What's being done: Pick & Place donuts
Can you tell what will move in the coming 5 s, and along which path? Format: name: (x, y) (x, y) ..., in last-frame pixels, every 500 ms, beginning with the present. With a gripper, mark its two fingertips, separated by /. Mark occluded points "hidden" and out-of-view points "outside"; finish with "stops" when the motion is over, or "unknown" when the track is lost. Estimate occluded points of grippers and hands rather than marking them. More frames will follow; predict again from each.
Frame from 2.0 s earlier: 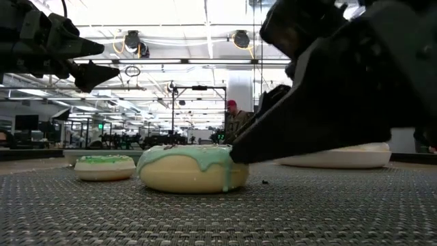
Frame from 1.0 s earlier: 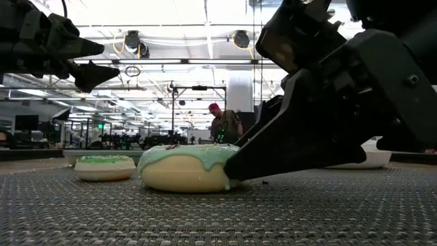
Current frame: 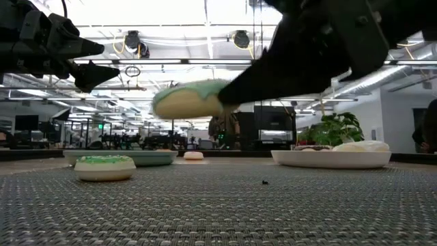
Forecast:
large mint-frosted donut: (195, 99) (258, 91) (311, 125) (303, 142) (298, 144) (298, 144) (300, 144) (304, 146) (303, 150) (297, 140) (291, 111)
robot's right gripper: (232, 85)/(234, 88) (276, 65)/(278, 69) (309, 83)/(316, 85) (318, 108)/(326, 112) (299, 106)/(298, 109) (306, 120)/(302, 116) (314, 133)/(310, 128) (314, 134)/(311, 127) (316, 151)/(313, 142) (303, 130)/(302, 128) (292, 94)/(292, 94)

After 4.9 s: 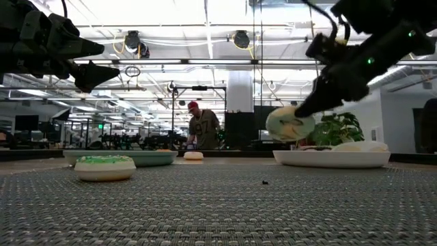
large mint-frosted donut: (290, 124) (296, 58) (300, 8) (300, 16) (308, 28) (333, 12) (346, 6) (348, 7) (350, 9) (352, 8) (354, 3)
robot's left gripper: (122, 72)/(107, 50) (122, 72)/(107, 50) (122, 56)/(106, 31) (127, 79)/(112, 53) (180, 73)/(169, 66) (245, 63)/(246, 100) outside/(281, 2) outside/(299, 20) outside/(313, 21) outside/(329, 2) outside
robot's right gripper: (295, 103)/(295, 103) (295, 33)/(295, 34) outside outside (303, 13)/(303, 13) outside outside outside outside outside outside

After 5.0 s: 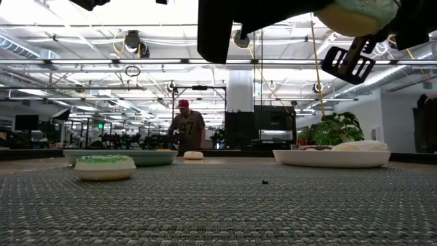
large mint-frosted donut: (354, 3) (324, 14) (312, 6) (302, 0) (297, 2) (276, 31) (247, 20) (251, 32) (248, 40) (249, 42) (251, 42)
robot's left gripper: outside outside outside outside outside (269, 21)/(271, 22) (227, 18)/(227, 17) (241, 33)/(242, 31) (241, 42)/(241, 41) stops
robot's right gripper: outside (303, 10)/(303, 11) outside outside outside outside/(268, 14) outside (266, 52)/(266, 54) (263, 38)/(262, 46) (259, 43)/(259, 49) (259, 42)/(258, 46)

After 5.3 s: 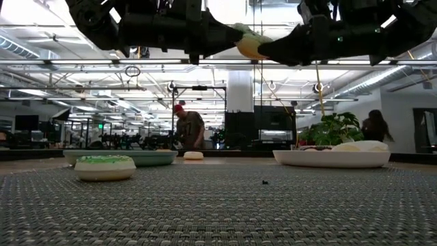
large mint-frosted donut: (253, 42) (278, 70) (298, 97) (306, 116) (307, 118) (308, 127) (310, 137) (312, 144) stops
robot's left gripper: (240, 40)/(243, 34) (226, 30)/(229, 25) (224, 40)/(227, 37) (224, 43)/(226, 39) (224, 43)/(226, 40) (224, 43)/(226, 40) (224, 44)/(226, 40) (223, 48)/(225, 45) stops
robot's right gripper: (259, 47)/(259, 49) (281, 57)/(280, 59) (307, 95)/(306, 96) (314, 108)/(313, 109) (315, 109)/(314, 110) (315, 119)/(314, 120) (317, 121)/(313, 122) (317, 112)/(313, 115) (318, 66)/(314, 75) (342, 54)/(333, 64) (349, 53)/(338, 64)

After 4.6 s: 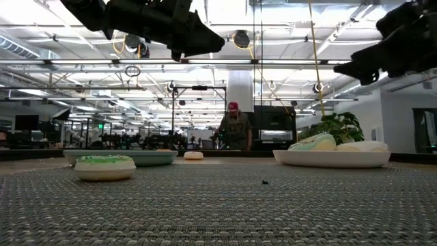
robot's left gripper: (223, 48)/(226, 44) (222, 50)/(225, 45) (203, 56)/(197, 52) (156, 82)/(143, 79) (115, 114)/(78, 120) (84, 138)/(33, 141) (108, 164)/(74, 169) (120, 159)/(94, 163) (124, 159)/(101, 163) (123, 159)/(101, 163) (125, 163)/(104, 172)
robot's right gripper: (347, 49)/(337, 60) (347, 54)/(336, 65) (345, 64)/(335, 74) stops

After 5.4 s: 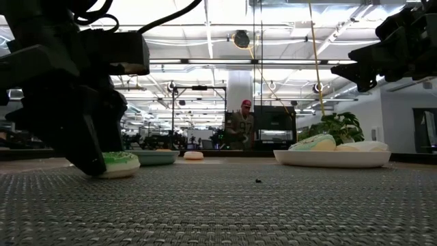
small green sprinkled donut: (112, 165) (127, 156) (139, 126) hidden hidden hidden hidden hidden hidden hidden hidden
robot's left gripper: (125, 163)/(105, 172) (129, 160)/(119, 161) (136, 130)/(132, 131) (148, 142)/(148, 145) (154, 148)/(155, 151) (140, 140)/(142, 146) (42, 117)/(51, 117) outside outside outside outside

